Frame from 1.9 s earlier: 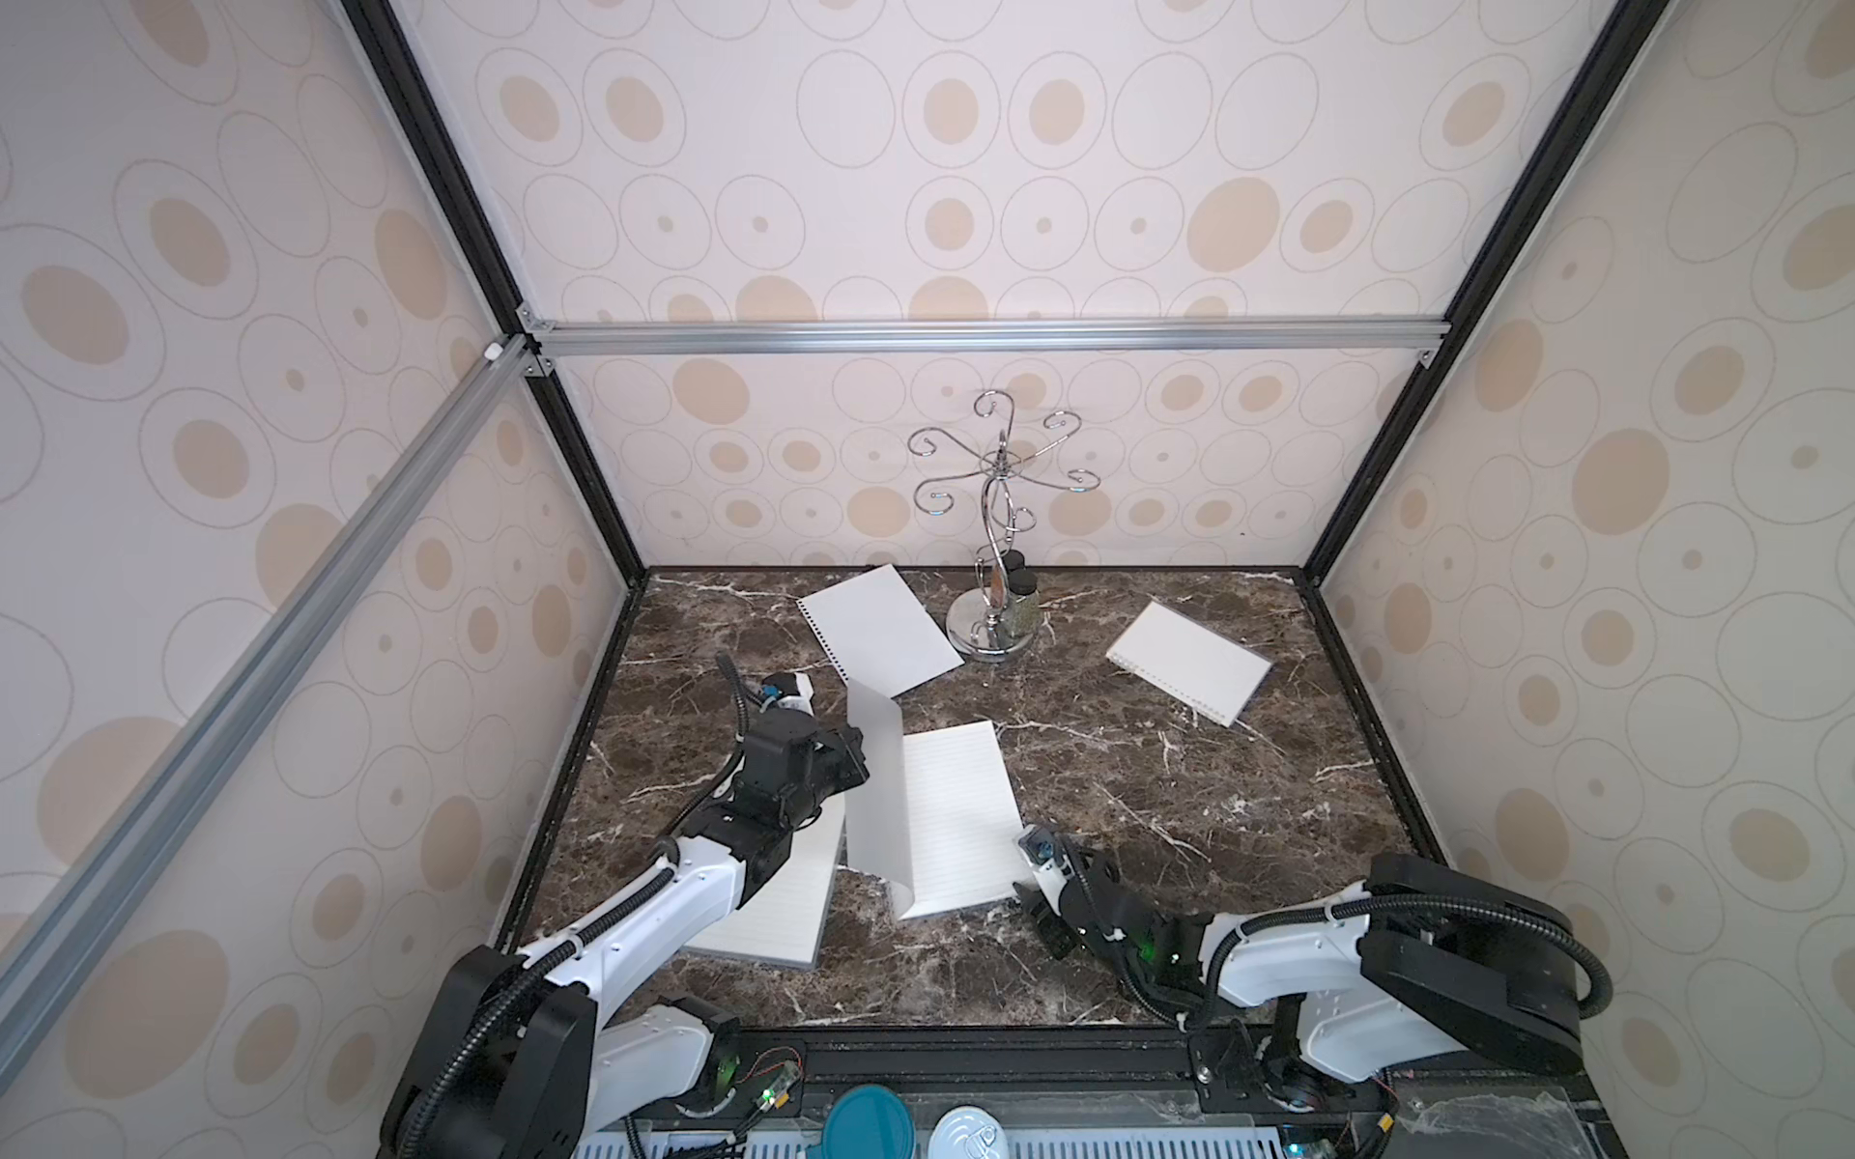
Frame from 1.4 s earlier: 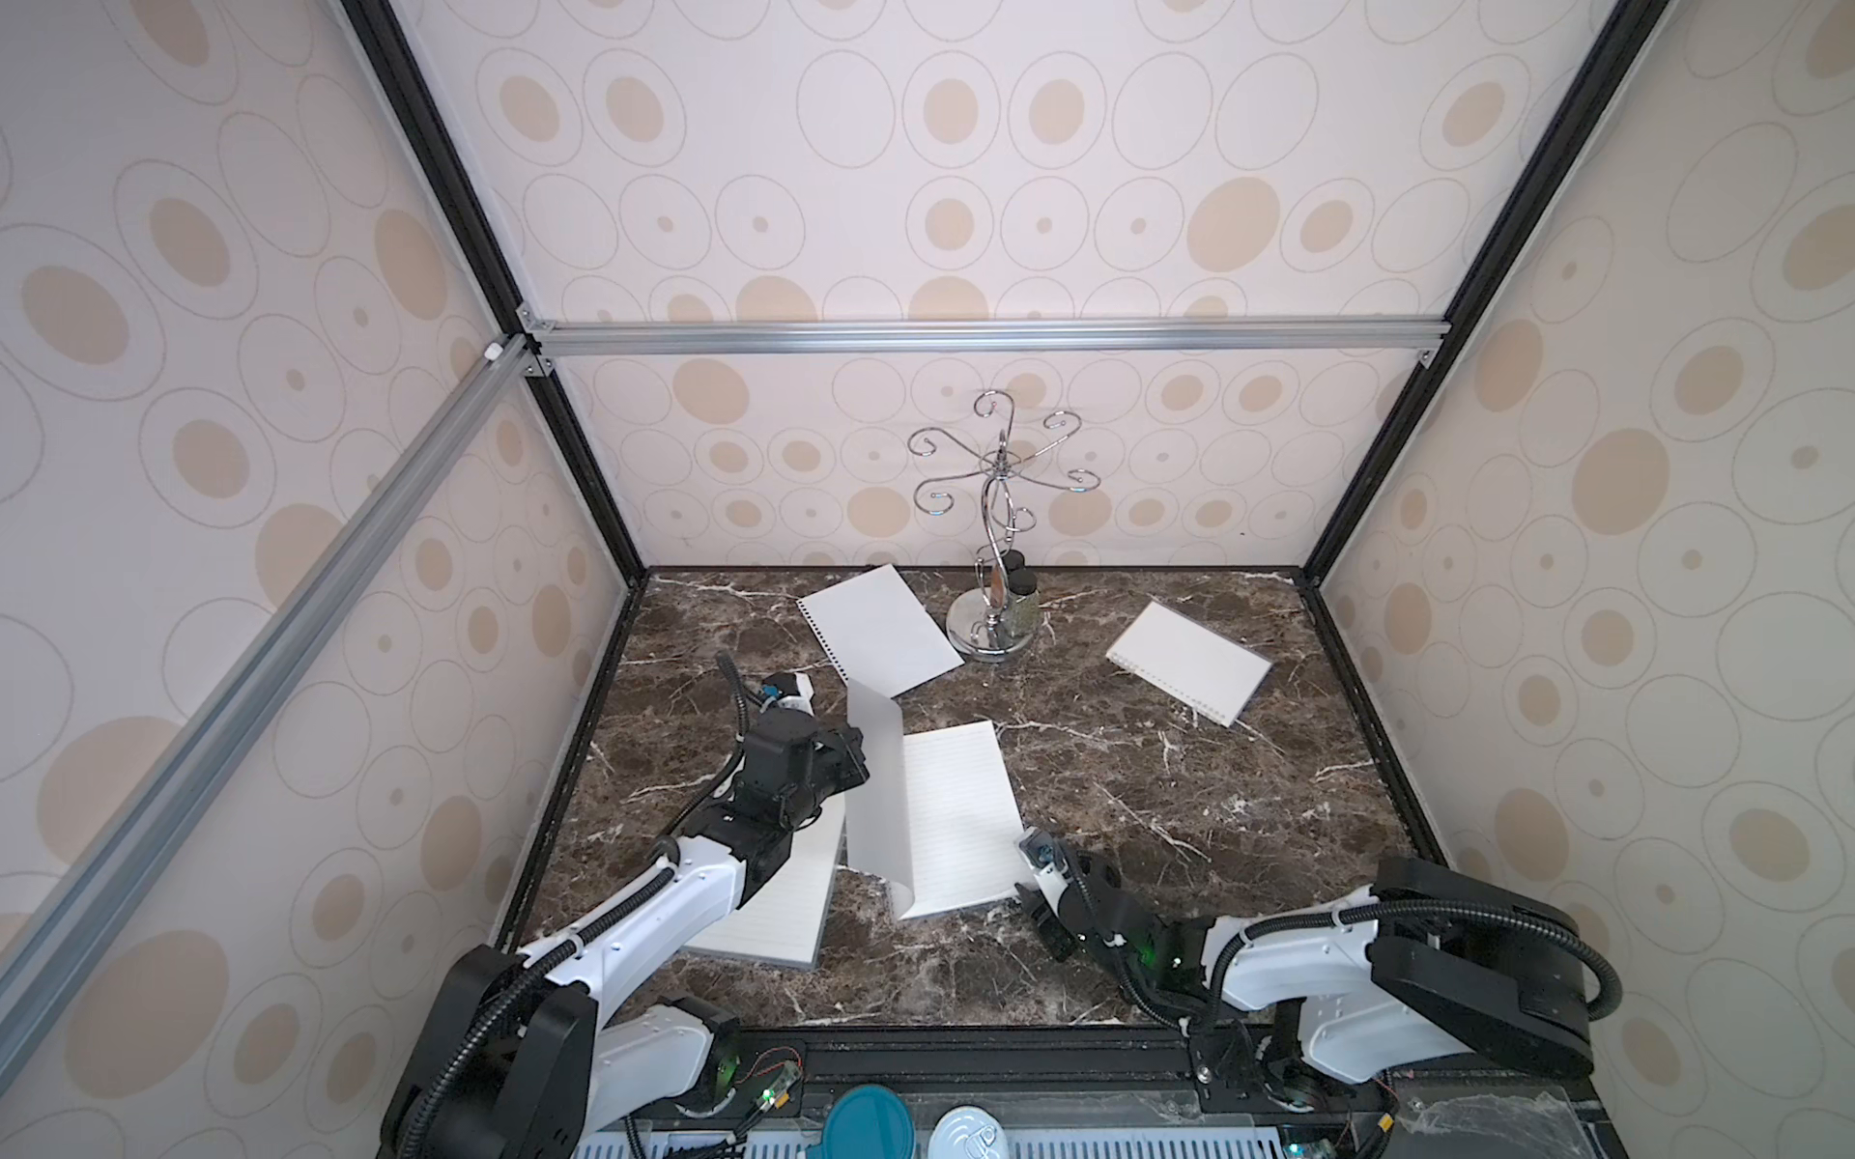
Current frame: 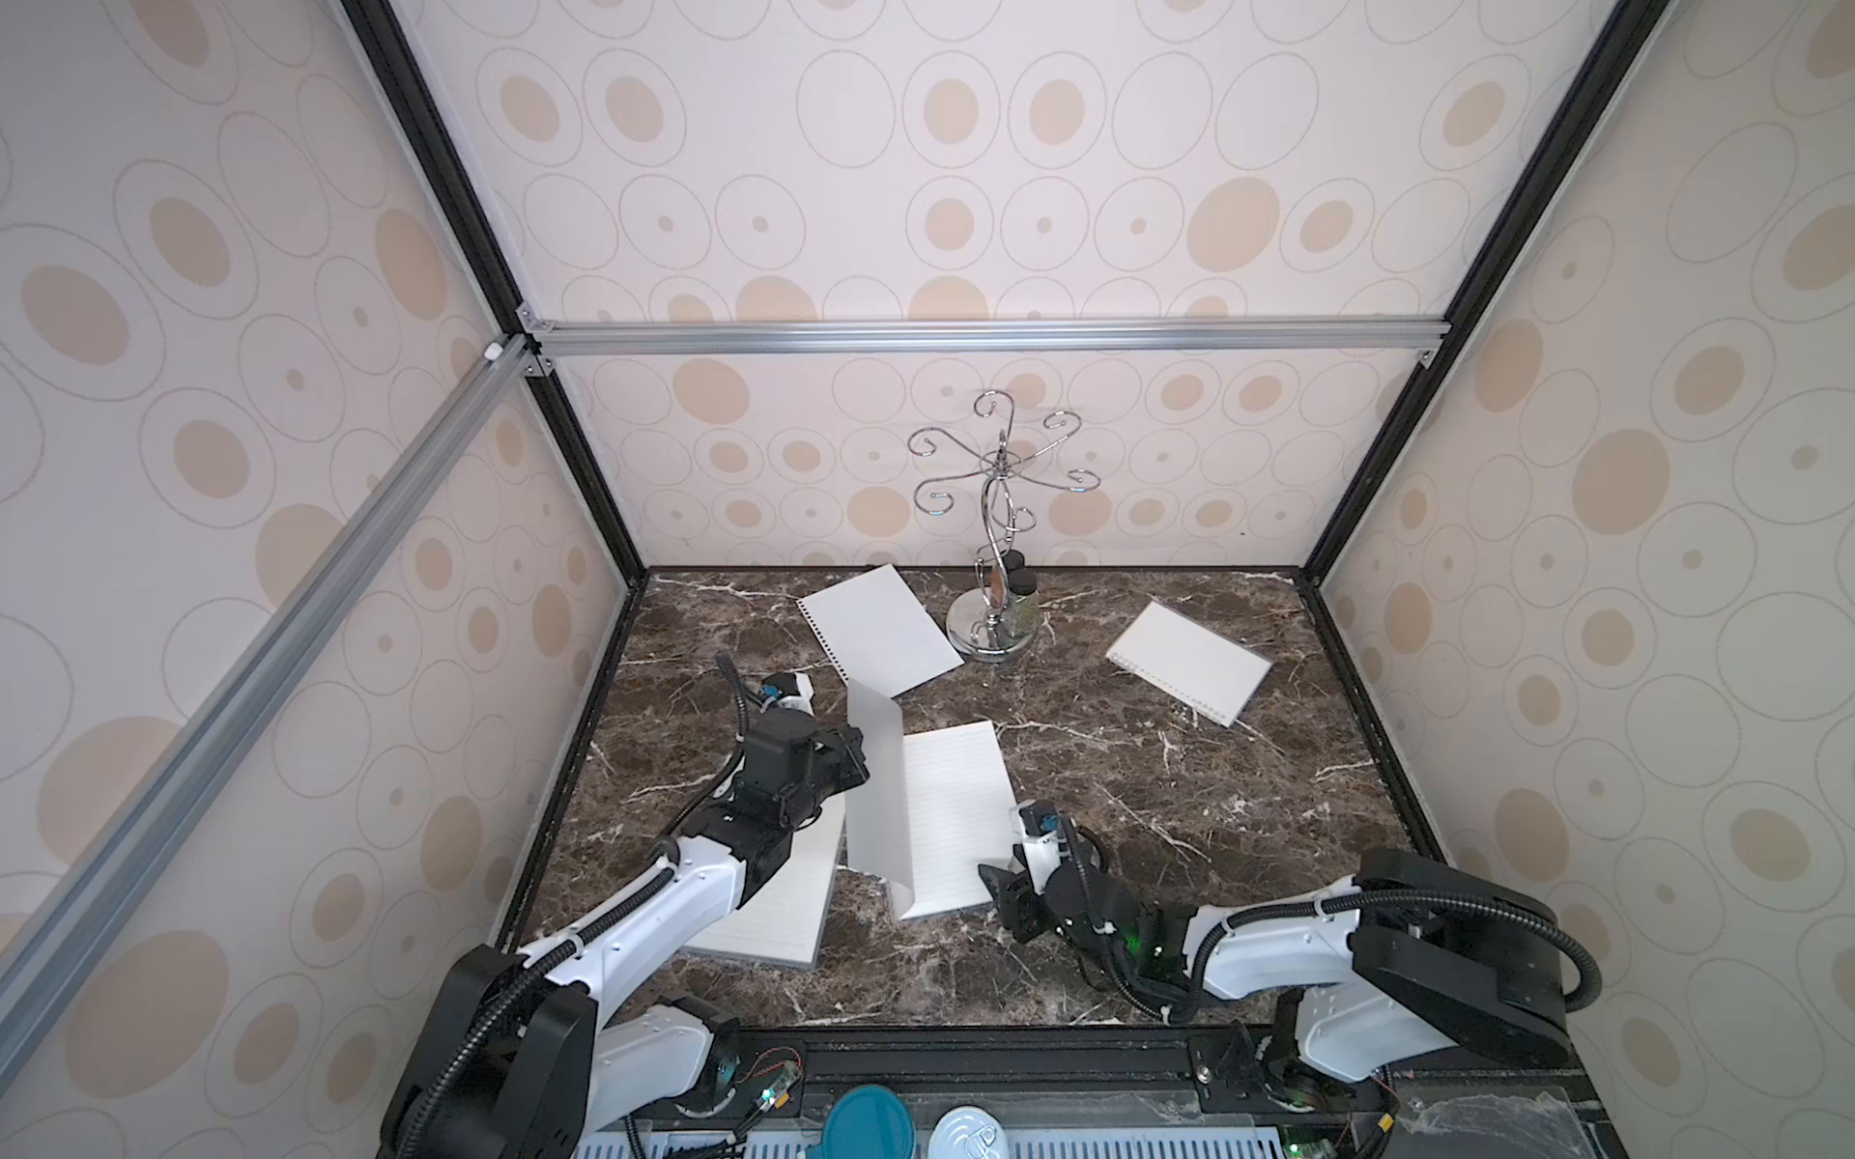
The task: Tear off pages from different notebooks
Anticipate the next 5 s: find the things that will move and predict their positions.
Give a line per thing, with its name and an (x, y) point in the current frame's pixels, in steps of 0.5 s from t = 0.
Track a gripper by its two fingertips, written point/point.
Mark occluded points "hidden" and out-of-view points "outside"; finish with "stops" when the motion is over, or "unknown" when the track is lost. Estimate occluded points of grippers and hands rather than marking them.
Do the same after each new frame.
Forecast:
robot's right gripper: (981, 866)/(1012, 850) (994, 852)/(1024, 852) (1006, 846)/(1032, 843) (1023, 893)/(1046, 874) (1015, 897)/(1038, 876) (1018, 891)/(1041, 871) (1016, 892)/(1040, 870) (1015, 900)/(1044, 874) (1015, 892)/(1048, 866) (1010, 879)/(1045, 852) (994, 871)/(1038, 846)

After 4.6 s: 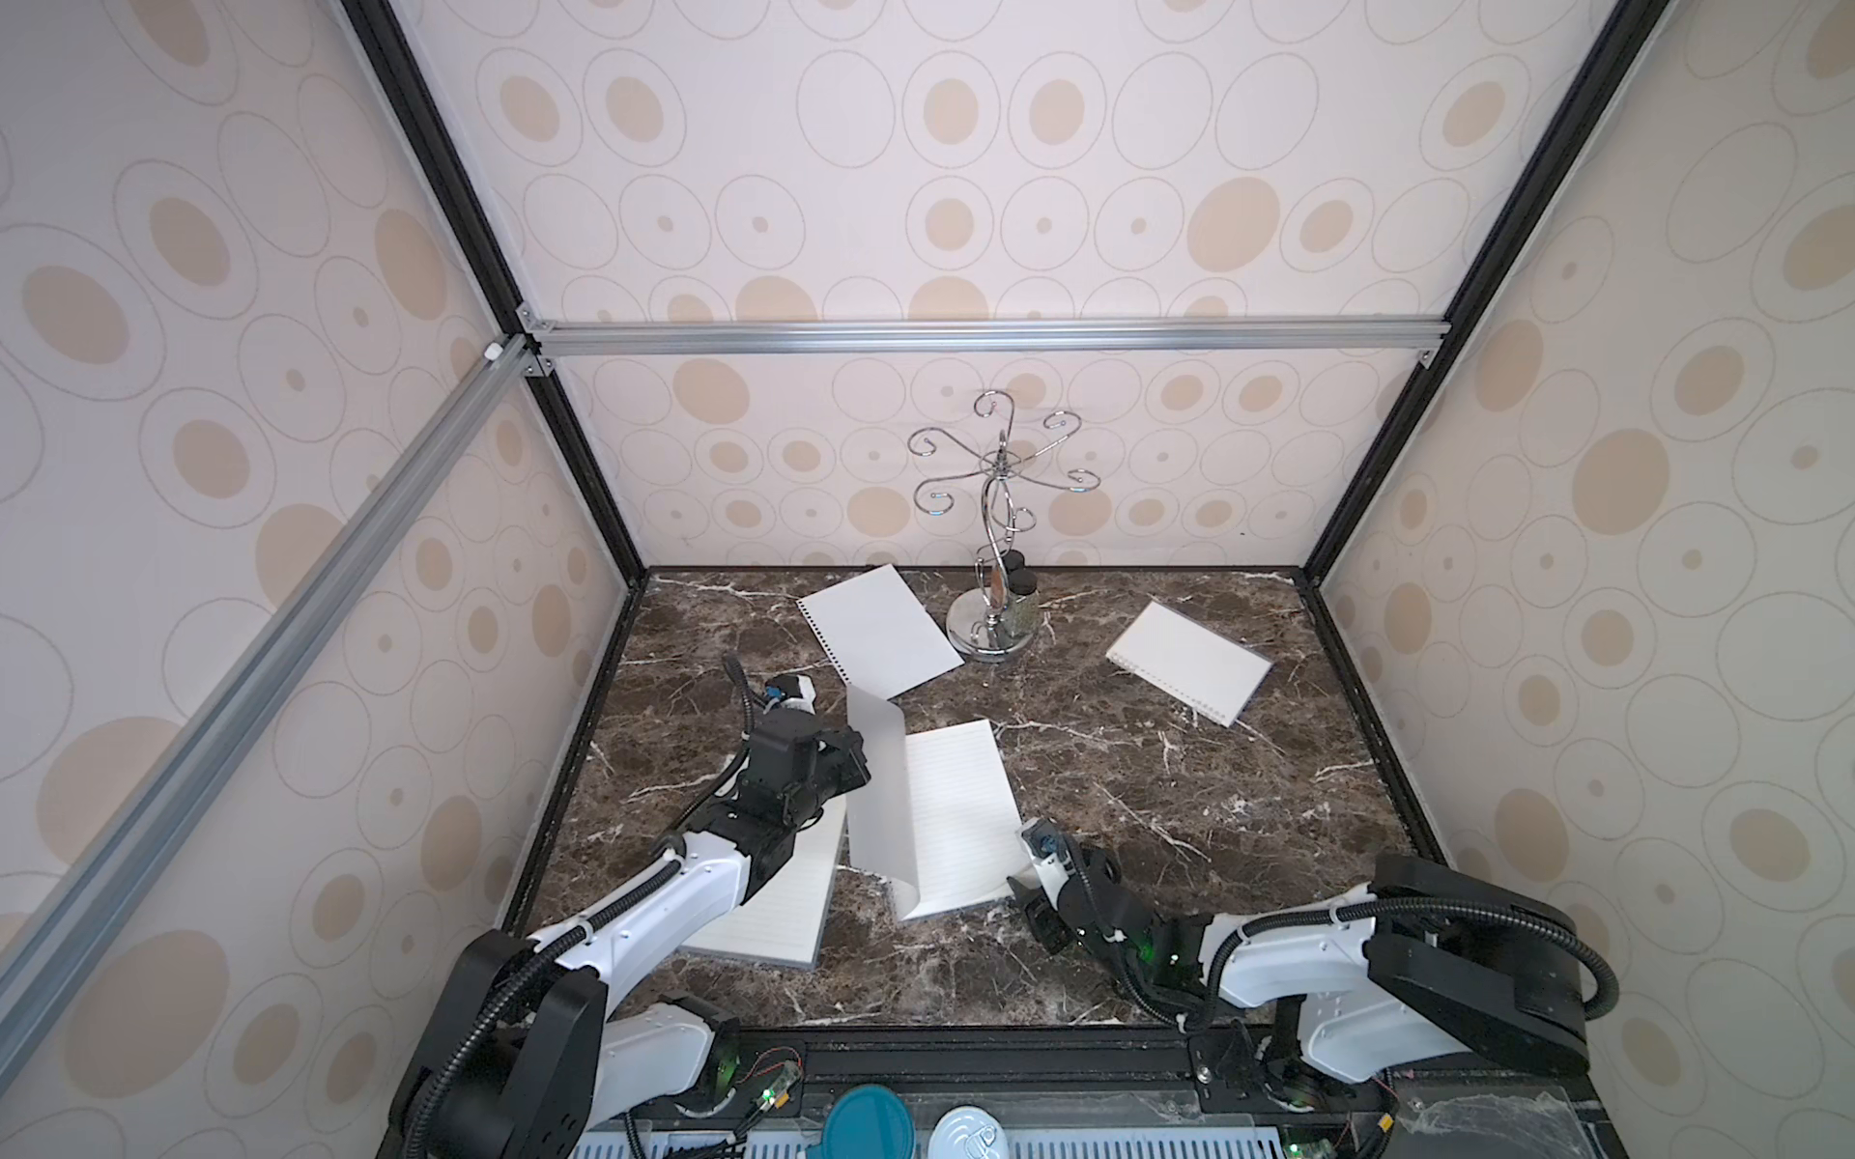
white perforated page: (962, 817) (961, 816) (956, 811) (943, 801) (921, 795) (912, 794) (914, 794) (922, 795) (936, 796) stops
robot's right gripper: (1011, 879)/(1046, 852) (987, 872)/(1032, 850) (972, 869)/(1013, 857) (970, 851)/(1009, 846) (930, 830)/(958, 830) (925, 788)/(964, 786) (921, 804)/(957, 794) (954, 777)/(970, 778) (948, 747)/(969, 750) (956, 739)/(973, 753) (963, 733)/(980, 750)

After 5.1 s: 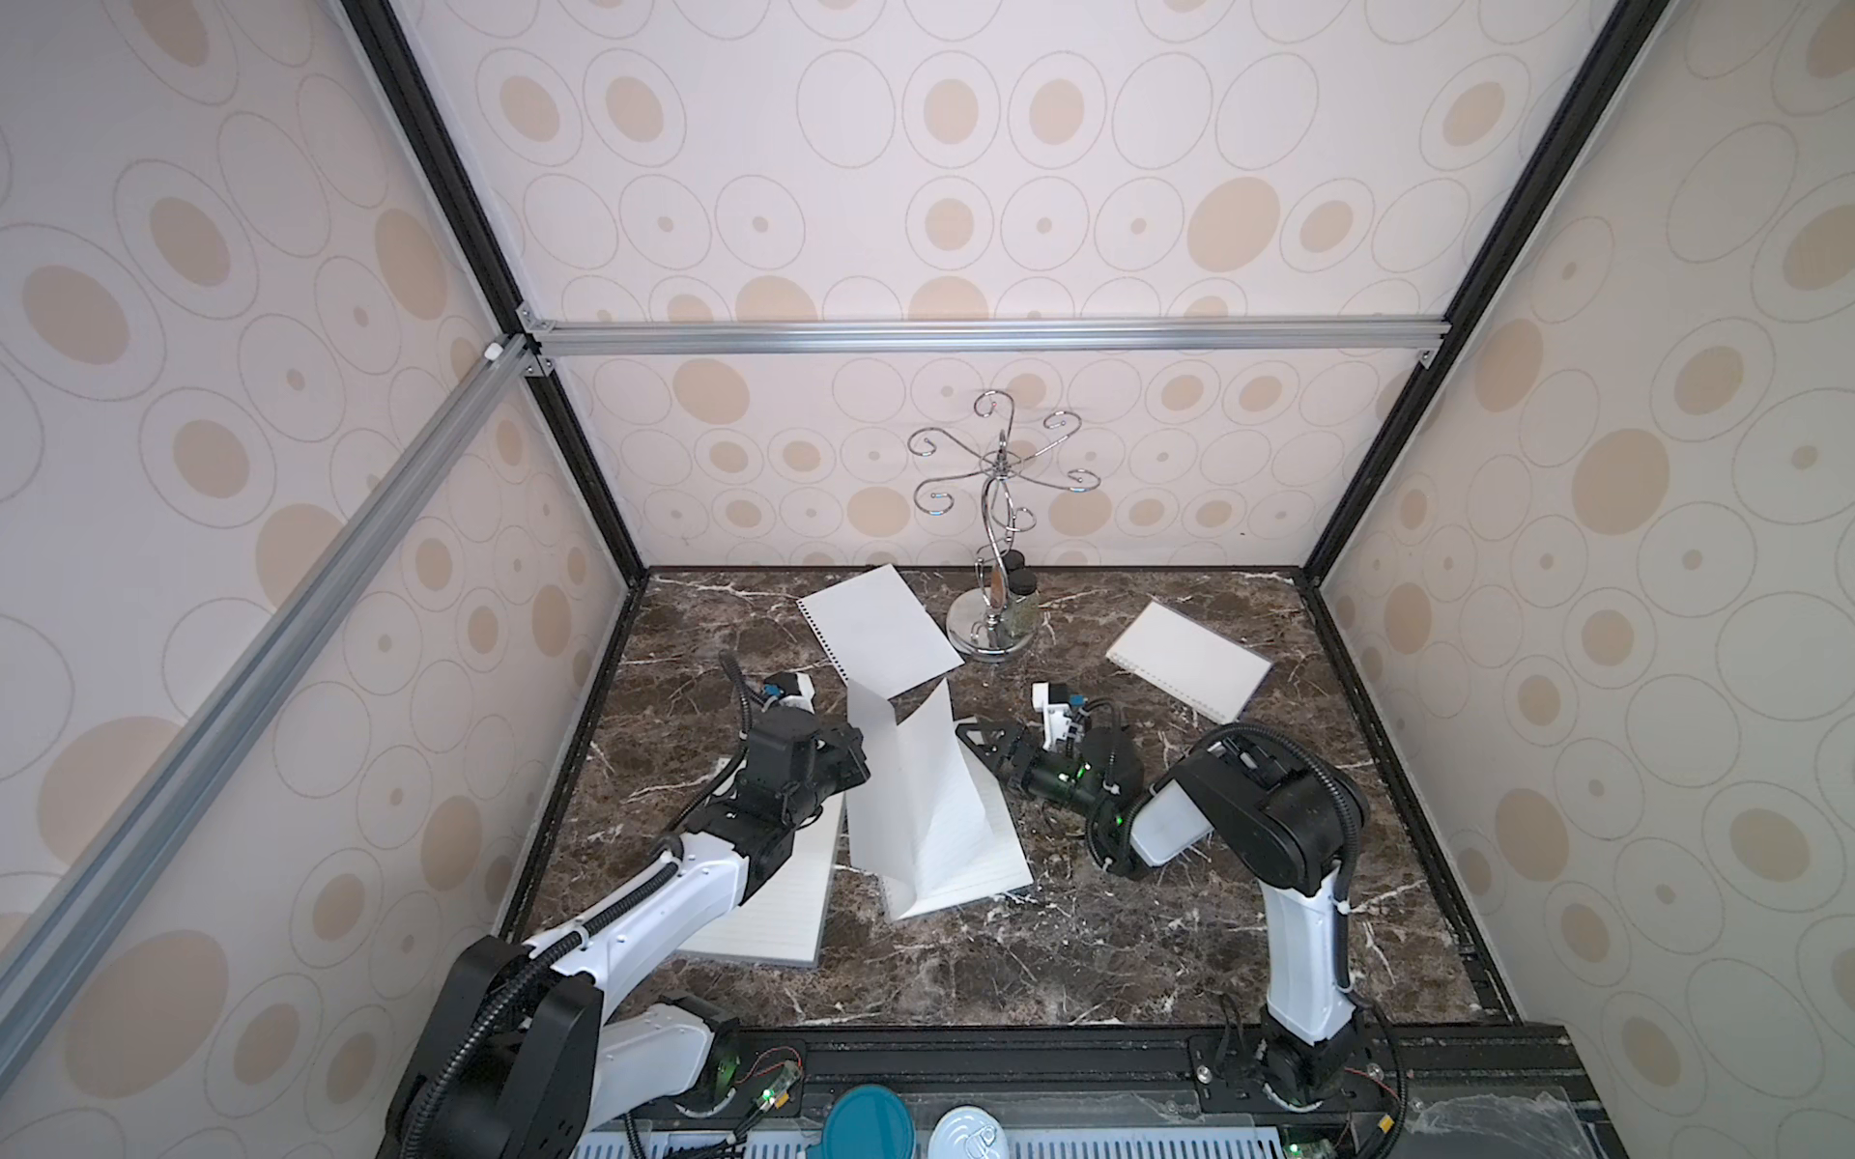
spiral notebook with translucent cover: (939, 808) (939, 808) (937, 808) (929, 810) (923, 815) (930, 820) (939, 829) (945, 829) (954, 829) (896, 777) (898, 772)
white perforated page: (951, 800) (955, 806) (956, 808) (959, 808) (975, 806) (997, 811) (1009, 820) (1020, 826) (1026, 829) (1046, 800) (1083, 806)
robot's left gripper: (861, 737)/(863, 736) (861, 737)/(863, 736) (860, 737)/(862, 736) (833, 732)/(834, 731) (812, 759)/(813, 758) (800, 771)/(801, 770) (798, 787)/(800, 786) (806, 782)/(807, 781) (812, 783)/(814, 782) (781, 779)/(783, 778) (781, 774)/(782, 774)
robot's right gripper: (964, 730)/(981, 748) (963, 728)/(979, 744) (950, 732)/(973, 749) (974, 739)/(975, 739) (1020, 734)/(1020, 734) (1044, 752)/(1044, 752) (1061, 759)/(1061, 759) (1075, 771)/(1075, 771) (1085, 775)/(1085, 775) (1128, 768)/(1128, 768) (1176, 782)/(1176, 782)

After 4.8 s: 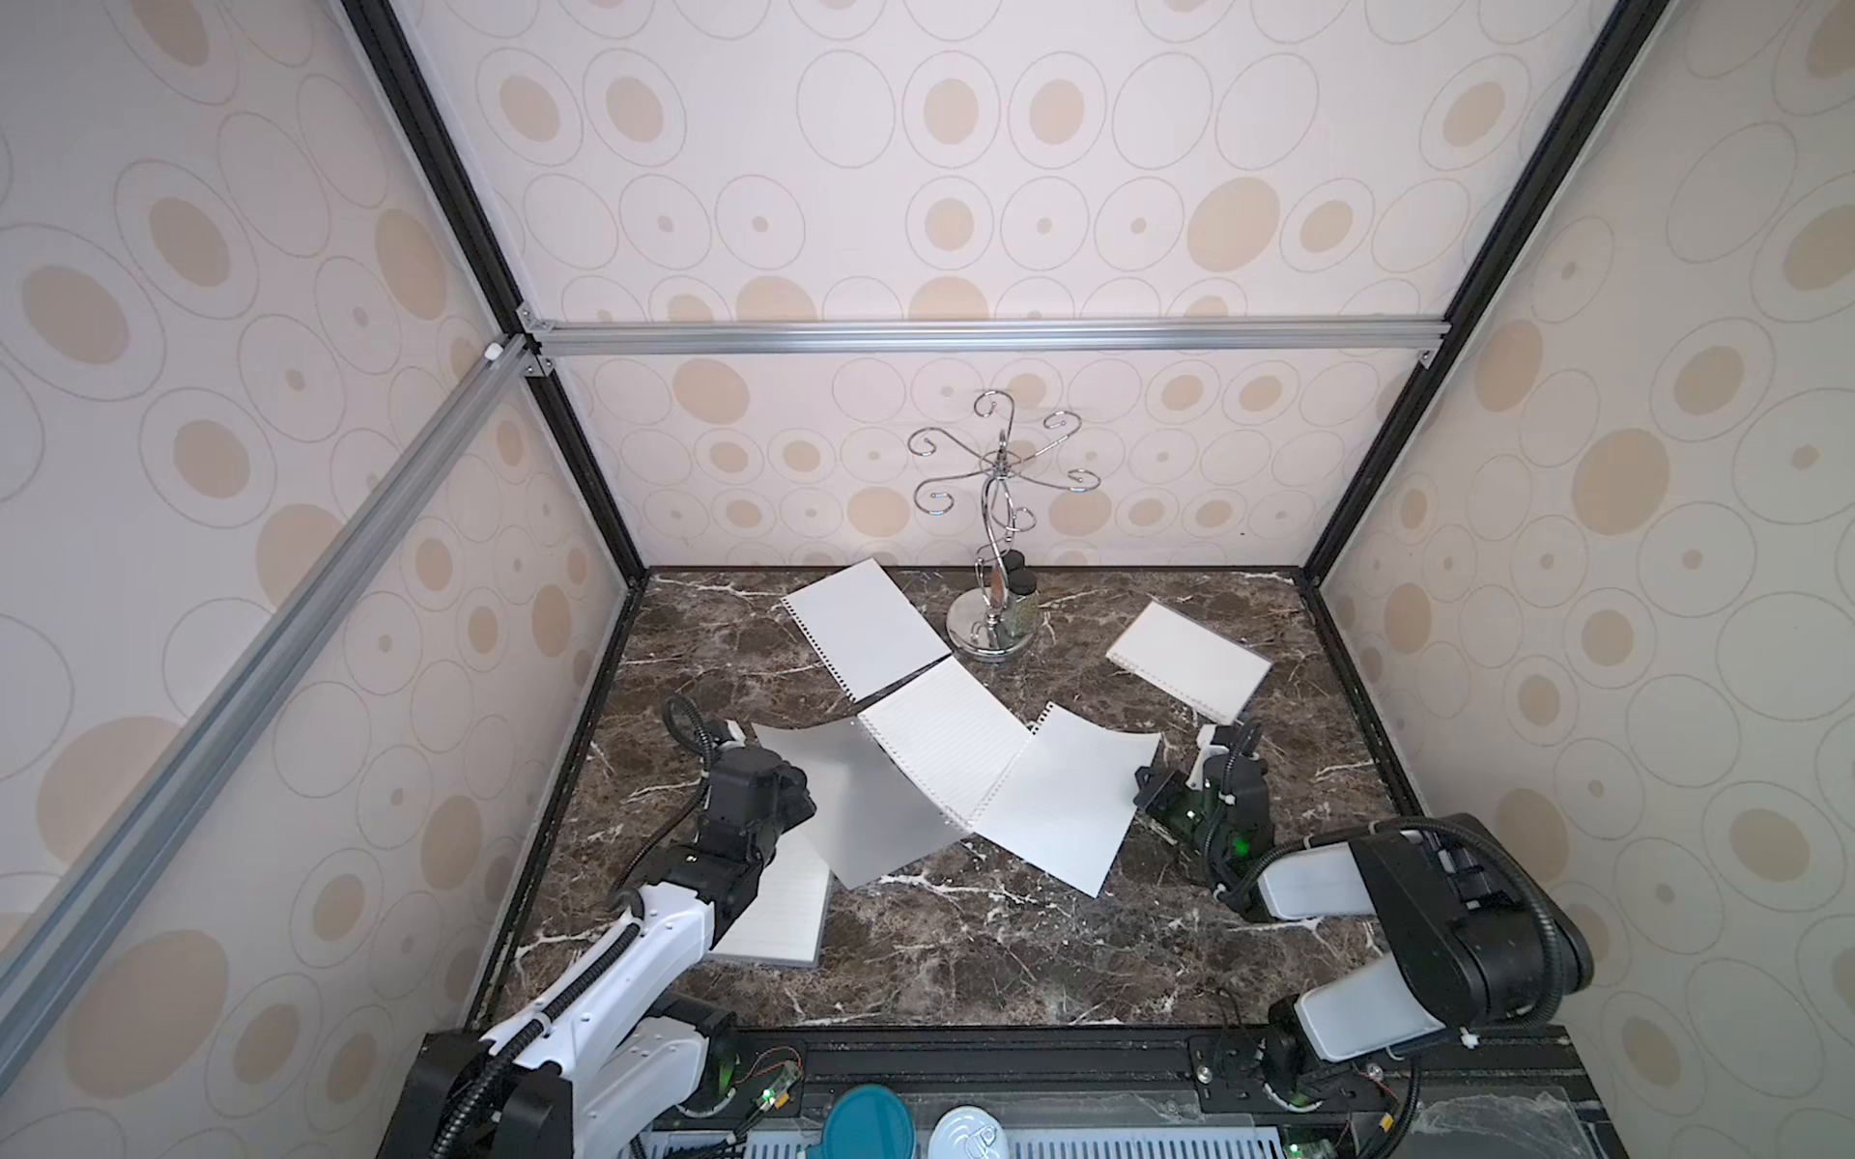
spiral notebook with translucent cover: (896, 771) (900, 773) (901, 777) (926, 785) (954, 783) (964, 779) (965, 779) (965, 779) (978, 787) (1000, 800) (1004, 802)
white perforated page: (1064, 797) (1105, 817) (1129, 825) (1141, 826) (1150, 828) (1154, 831) (1158, 834) (1159, 833) (1163, 819) (1175, 786) (1206, 753)
robot's left gripper: (782, 777)/(783, 777) (779, 773)/(780, 772) (808, 686)/(810, 685) (922, 708)/(924, 708) (992, 697)/(994, 697) (953, 720)/(1015, 713) (860, 706)/(921, 691) (877, 739)/(886, 736) (901, 754)/(907, 752) (918, 808)/(927, 806) (932, 804)/(936, 803)
robot's right gripper: (1151, 769)/(1151, 769) (1198, 793)/(1198, 793) (1216, 768)/(1216, 768) (1213, 771)/(1213, 771) (1223, 777)/(1223, 777) (1226, 781)/(1226, 781) (1228, 781)/(1228, 781) (1223, 778)/(1223, 778) (1222, 775)/(1222, 775) (1227, 735)/(1227, 735) (1249, 711)/(1249, 711)

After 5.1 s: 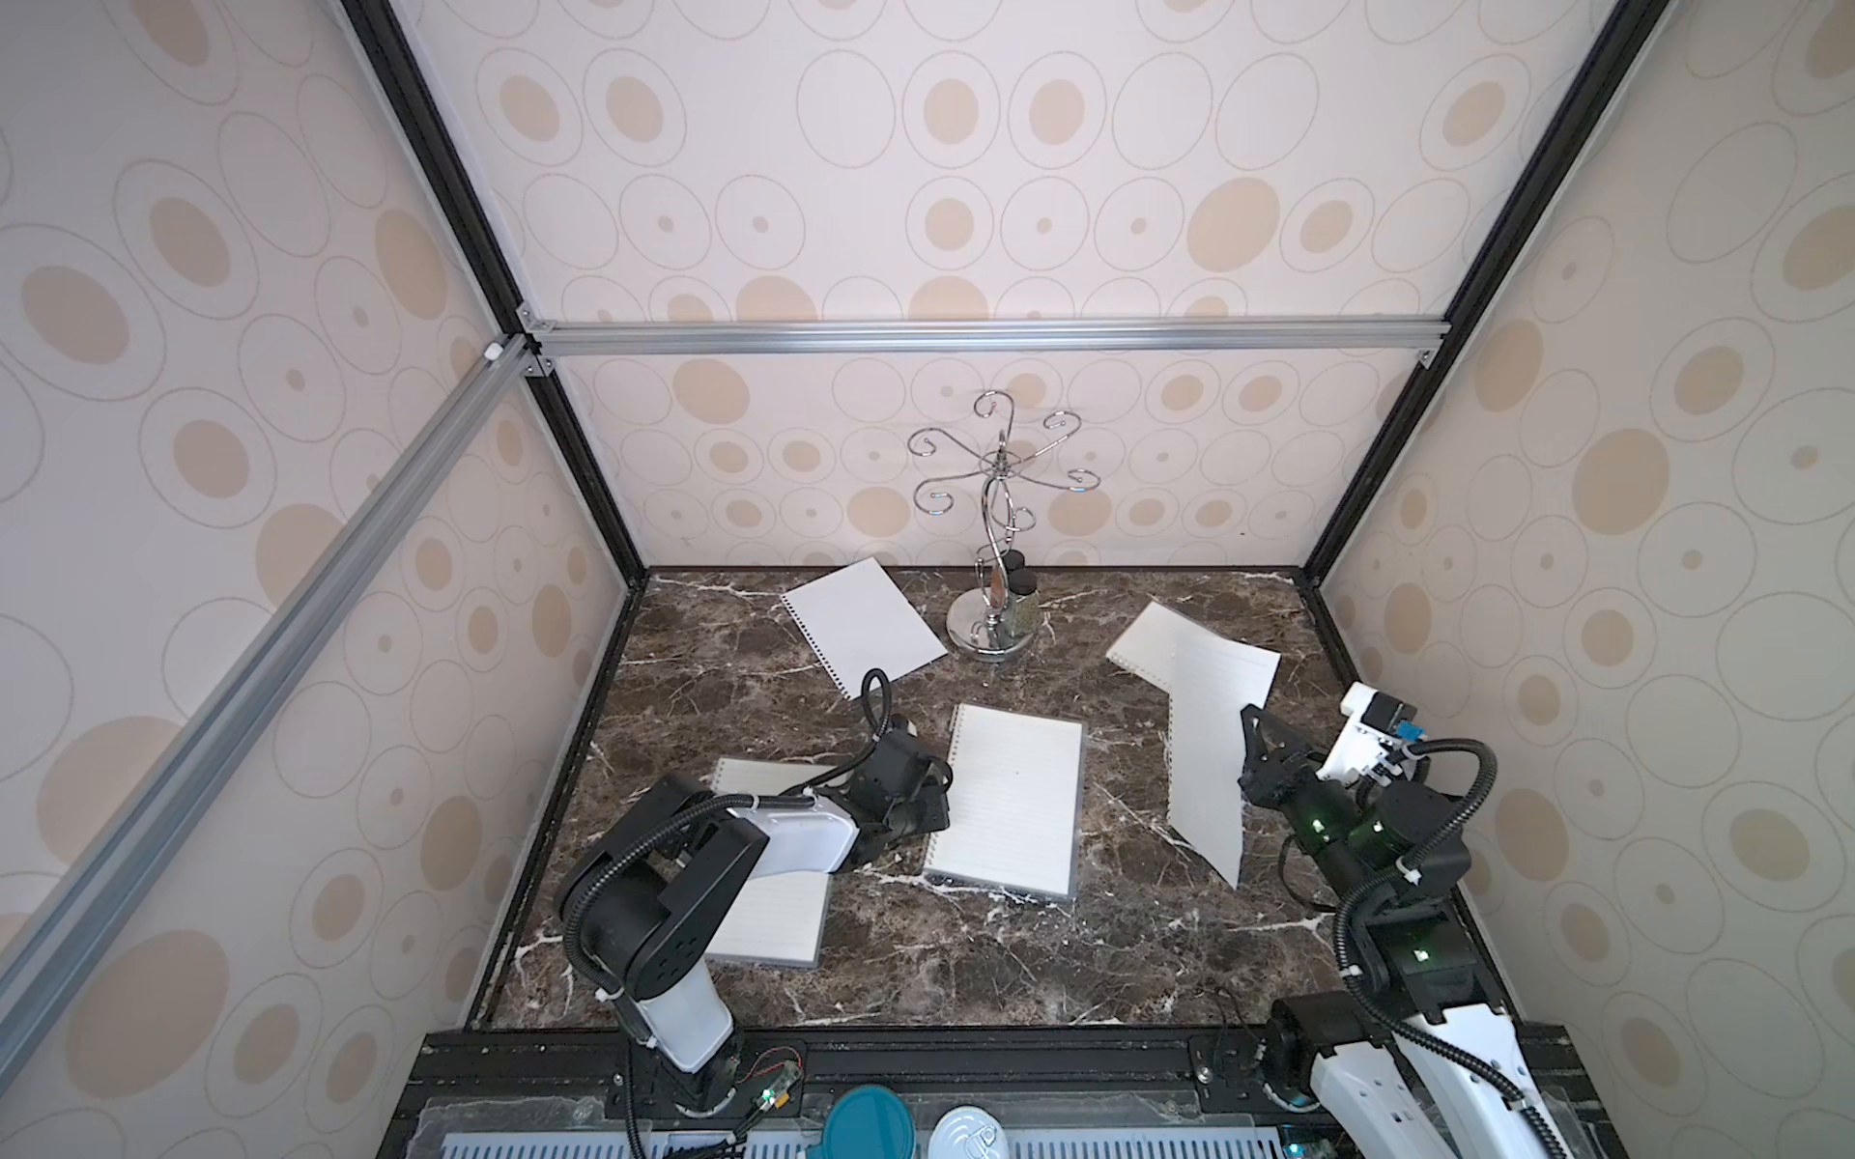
white perforated page: (1214, 745) (1144, 701) (1042, 673) (893, 669) (872, 693) (922, 687) (947, 705) (978, 721) (1083, 718) (1186, 760) (1203, 837)
robot's left gripper: (936, 801)/(940, 801) (948, 813)/(953, 812) (823, 745)/(845, 739) (702, 800)/(730, 786) (700, 801)/(729, 786) (700, 801)/(729, 785) (700, 801)/(729, 785) (707, 799)/(734, 785) (856, 795)/(866, 793) (899, 764)/(915, 761) (898, 758)/(915, 755)
robot's right gripper: (1251, 708)/(1251, 708) (1185, 671)/(1185, 671) (1045, 635)/(1045, 635) (912, 609)/(912, 609) (915, 633)/(915, 633) (966, 628)/(966, 628) (915, 619)/(915, 619) (989, 667)/(989, 667) (1136, 637)/(1136, 637) (1254, 710)/(1254, 710) (1292, 808)/(1292, 808)

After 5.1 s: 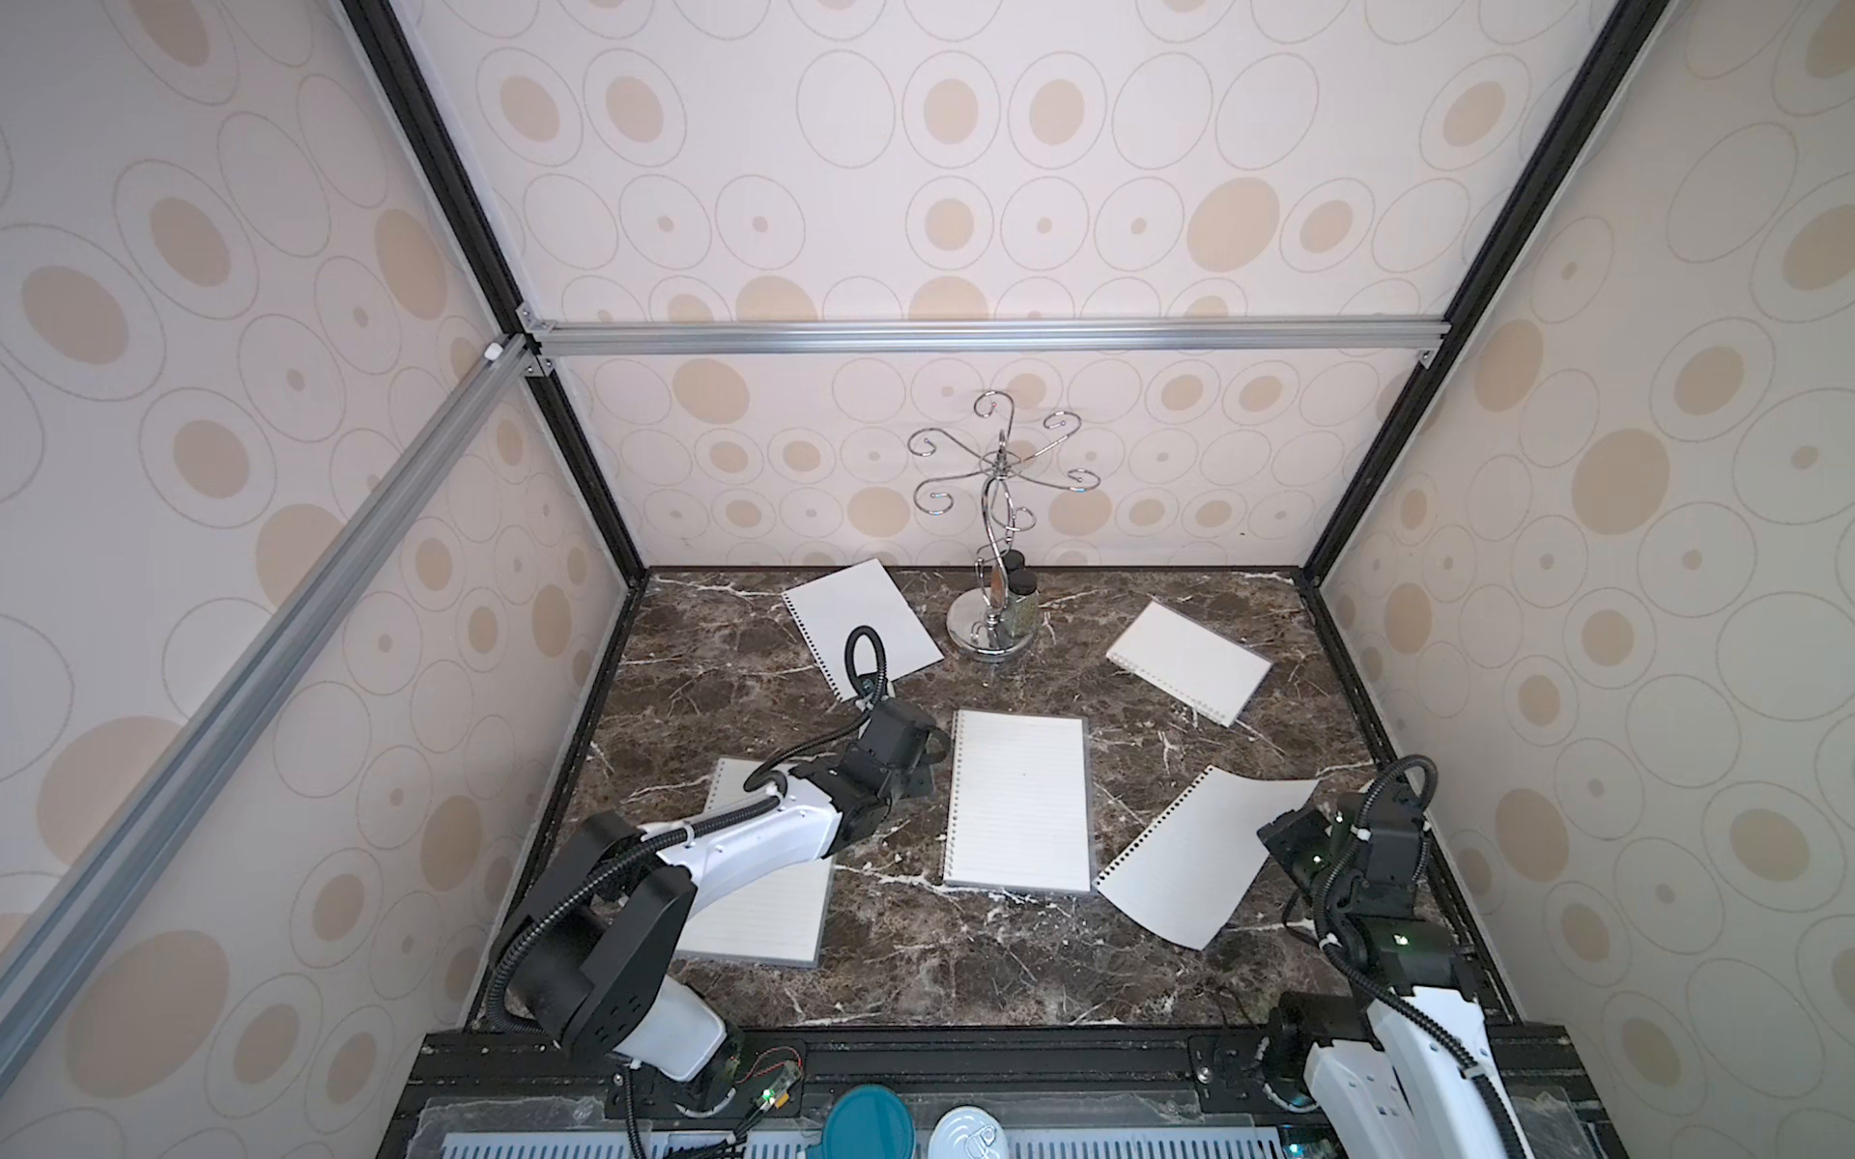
spiral notebook with translucent cover: (1017, 803) (1017, 803) (1017, 803) (1017, 803) (957, 803) (905, 805) (886, 806) (875, 807) stops
white perforated page: (1203, 852) (1209, 811) (1278, 782) (1281, 790) (1272, 793) (1244, 796) (1191, 772) (1133, 741) (1075, 710) (1061, 706) (1057, 708)
white spiral notebook: (756, 861) (756, 861) (756, 861) (756, 861) (756, 861) (743, 863) (730, 864) (718, 865) stops
robot's left gripper: (897, 755)/(915, 753) (925, 748)/(944, 747) (1094, 796)/(1112, 799) (1107, 801)/(1124, 804) (1032, 787)/(1049, 786) (969, 805)/(985, 803) (935, 808)/(951, 805) (958, 790)/(974, 789) (950, 795)/(966, 793) (949, 796)/(966, 794) (935, 776)/(957, 775)
robot's right gripper: (1296, 817)/(1296, 817) (1286, 751)/(1286, 751) (1358, 730)/(1358, 730) (1367, 739)/(1367, 739) (1351, 737)/(1351, 737) (1321, 730)/(1321, 730) (1172, 691)/(1172, 691) (1148, 588)/(1148, 588) (1154, 651)/(1154, 651) (1118, 648)/(1136, 667) (1204, 613)/(1252, 652)

